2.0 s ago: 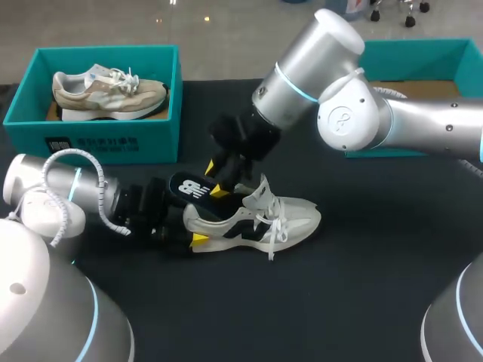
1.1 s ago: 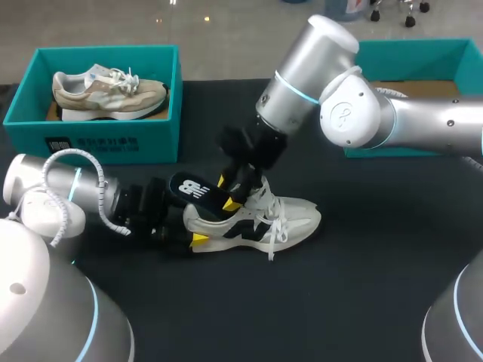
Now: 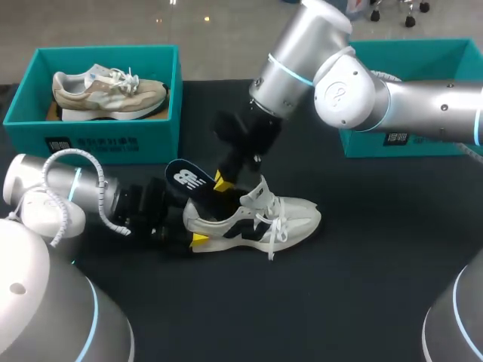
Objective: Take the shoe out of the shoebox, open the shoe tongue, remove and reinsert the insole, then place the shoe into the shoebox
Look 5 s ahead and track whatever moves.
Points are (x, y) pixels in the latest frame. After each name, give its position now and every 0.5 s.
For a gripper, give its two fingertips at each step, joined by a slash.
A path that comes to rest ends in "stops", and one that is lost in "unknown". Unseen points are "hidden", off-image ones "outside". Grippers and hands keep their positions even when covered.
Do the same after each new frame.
black and blue insole: (217, 194) (208, 184) (208, 184) (206, 177) (200, 152) (205, 124) (224, 109) (257, 100) (267, 99) (304, 81) (308, 84)
right gripper: (217, 190)/(215, 181) (208, 178)/(205, 169) (208, 178)/(205, 169) (204, 170)/(202, 160) (197, 142)/(195, 133) (202, 113)/(202, 105) (221, 98)/(223, 91) (254, 86)/(257, 81) (266, 87)/(268, 82) (309, 61)/(310, 61) (315, 62)/(316, 63)

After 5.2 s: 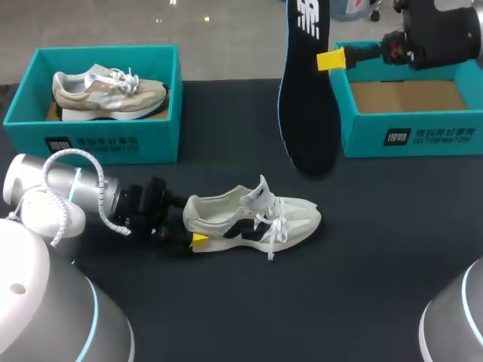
black and blue insole: (309, 86) (306, 109) (308, 113) stops
left gripper: (209, 238)/(205, 206) (209, 238)/(205, 206) (209, 238)/(205, 206) (205, 240)/(205, 207) (199, 237)/(202, 204) (193, 225)/(197, 193) (191, 230)/(194, 197) (192, 230)/(195, 197) (193, 229)/(197, 196) (196, 228)/(199, 195) (201, 224)/(204, 191)
right gripper: (318, 62)/(318, 63) (316, 87)/(318, 89) (318, 93)/(320, 94) stops

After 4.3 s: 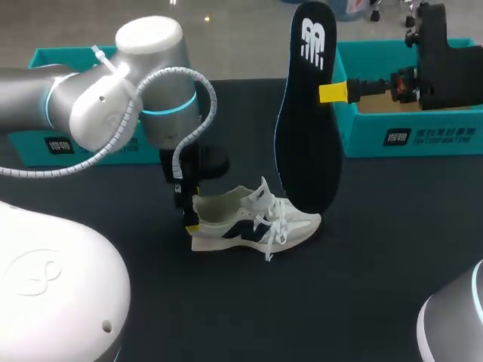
white sneaker with black trim: (253, 221) (253, 221) (253, 221) (253, 221) (253, 221) (252, 221) (250, 220) (248, 220) (245, 219) (241, 218) (242, 216)
left gripper: (194, 229)/(198, 196) (199, 225)/(202, 193) (204, 222)/(206, 189) (211, 216)/(213, 184) (225, 204)/(228, 174) (236, 203)/(239, 175) (235, 202)/(239, 180) (234, 201)/(239, 185) (234, 199)/(240, 189) (237, 190)/(243, 186) (245, 191)/(251, 190)

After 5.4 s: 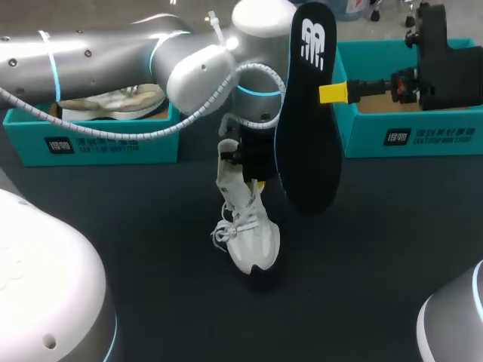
white sneaker with black trim: (248, 211) (261, 211) stops
black and blue insole: (309, 114) (309, 114) (309, 114) (312, 110) (319, 101) (326, 92) (328, 71) (317, 74) (307, 92) (289, 100) (282, 102)
left gripper: (254, 192)/(260, 191) (266, 192)/(275, 193) (266, 189)/(290, 192) (261, 173)/(300, 172) (256, 160)/(295, 148) (251, 147)/(289, 125) (246, 137)/(277, 107) (246, 125)/(268, 92) (247, 124)/(257, 89) (258, 126)/(259, 88) (266, 122)/(266, 96)
right gripper: (319, 94)/(321, 96) (319, 94)/(321, 96) (319, 94)/(321, 96) (322, 90)/(324, 91) (331, 78)/(332, 81) (339, 67)/(340, 70) (342, 46)/(343, 51) (330, 49)/(332, 55) (316, 68)/(319, 74) (297, 76)/(300, 82) (289, 78)/(292, 85)

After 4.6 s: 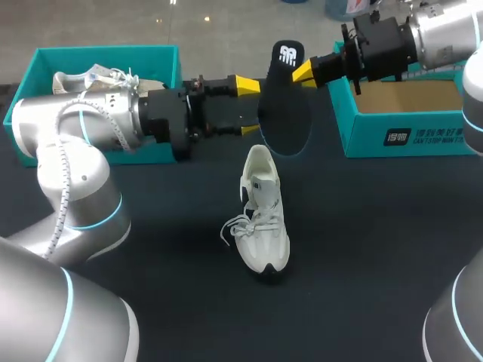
black and blue insole: (285, 101) (281, 102) (276, 103) (272, 102) (268, 101) (263, 100) (264, 101) (265, 103) (257, 98) (254, 98) (255, 101)
left gripper: (260, 127)/(260, 88) (268, 121)/(268, 98) (275, 115)/(275, 107) (273, 113)/(274, 108) (269, 111)/(269, 107) (264, 110)/(265, 105) (264, 108)/(265, 104) (266, 107)/(267, 103) (257, 100)/(257, 93) (256, 99)/(255, 95) (256, 94)/(255, 95)
right gripper: (293, 77)/(296, 83) (288, 79)/(291, 85) (284, 80)/(287, 87) (293, 81)/(296, 96) (306, 81)/(308, 106) (318, 81)/(320, 116) stops

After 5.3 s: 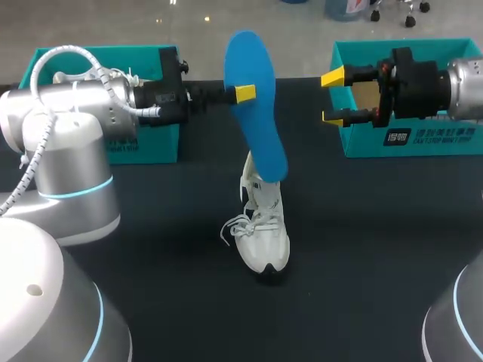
black and blue insole: (255, 103) (258, 117) (258, 126) (263, 125) (275, 123) (276, 125) (273, 127) (275, 127) stops
left gripper: (256, 91)/(254, 94) (256, 96)/(255, 99) (255, 101)/(253, 104) (261, 99)/(260, 102) (274, 95)/(272, 99) (275, 97)/(273, 101) (271, 100)/(270, 104) (273, 100)/(272, 103) stops
right gripper: (321, 81)/(322, 118) (319, 83)/(322, 118) (317, 84)/(321, 118) (304, 85)/(311, 118) (286, 91)/(294, 118) (287, 90)/(298, 113) (294, 78)/(317, 101) (289, 77)/(325, 94) (284, 79)/(325, 92) (270, 84)/(315, 92) (251, 93)/(299, 94)

